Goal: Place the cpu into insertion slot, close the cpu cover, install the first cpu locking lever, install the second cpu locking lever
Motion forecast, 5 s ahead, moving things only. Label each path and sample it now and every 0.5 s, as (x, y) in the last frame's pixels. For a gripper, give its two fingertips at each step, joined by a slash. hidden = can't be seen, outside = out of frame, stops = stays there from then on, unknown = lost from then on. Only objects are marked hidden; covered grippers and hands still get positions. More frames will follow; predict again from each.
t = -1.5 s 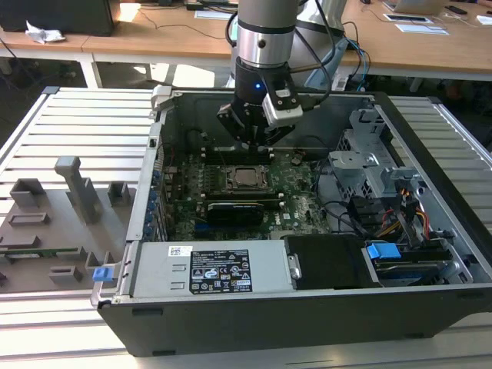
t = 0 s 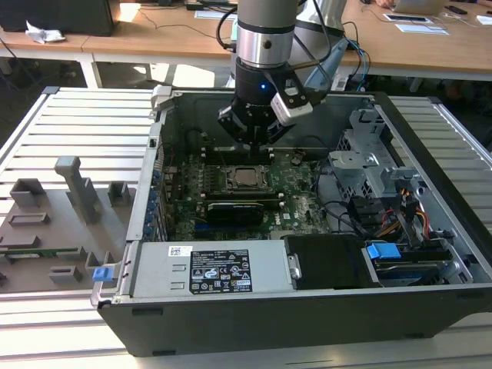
gripper: (254, 160)/(254, 160) (254, 160)/(254, 160) (254, 160)/(254, 160) (255, 160)/(254, 160) (255, 160)/(254, 160) (254, 160)/(254, 160) (254, 159)/(254, 159) (247, 159)/(247, 159) (241, 159)/(241, 159) (234, 159)/(233, 159) (231, 159)/(230, 159)

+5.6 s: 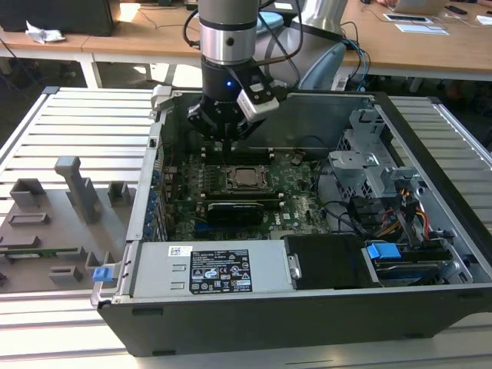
gripper: (227, 157)/(227, 157) (223, 156)/(222, 156) (218, 153)/(218, 153) (214, 149)/(214, 149) (212, 146)/(212, 146) (211, 142)/(211, 142) (211, 139)/(211, 139) (210, 136)/(210, 136) (210, 137)/(210, 137) (210, 139)/(209, 139) (209, 141)/(208, 141)

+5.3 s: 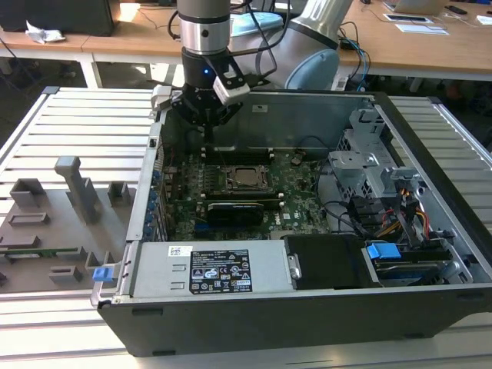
metal cpu locking lever: (221, 157) (224, 156) (228, 156) (235, 157) (242, 159) stops
gripper: (209, 142)/(209, 142) (218, 142)/(217, 142) (223, 142)/(223, 142) (230, 142)/(229, 142) (231, 142)/(231, 142) (231, 143)/(231, 143) (232, 148)/(231, 148) (232, 151)/(231, 151) (231, 153)/(231, 153) stops

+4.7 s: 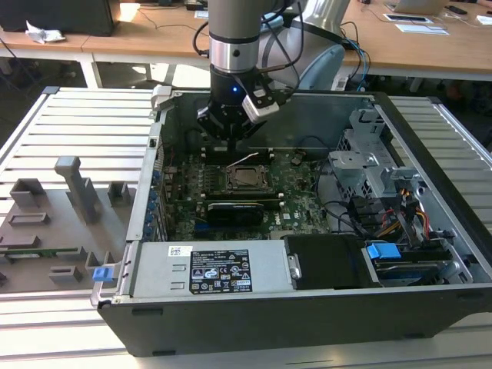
gripper: (231, 155)/(231, 155) (231, 156)/(231, 156) (231, 157)/(231, 157) (231, 158)/(231, 158) (231, 158)/(231, 158) (231, 158)/(231, 158) (231, 158)/(231, 158) (231, 159)/(231, 159) (232, 158)/(232, 158) (237, 158)/(237, 158) (241, 158)/(241, 158)

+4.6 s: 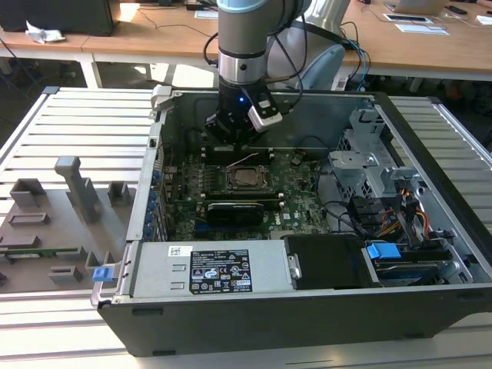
gripper: (238, 158)/(238, 158) (242, 158)/(242, 158) (245, 159)/(245, 159) (247, 160)/(247, 160) (249, 161)/(249, 161) (250, 162)/(250, 162) (251, 164)/(251, 164) stops

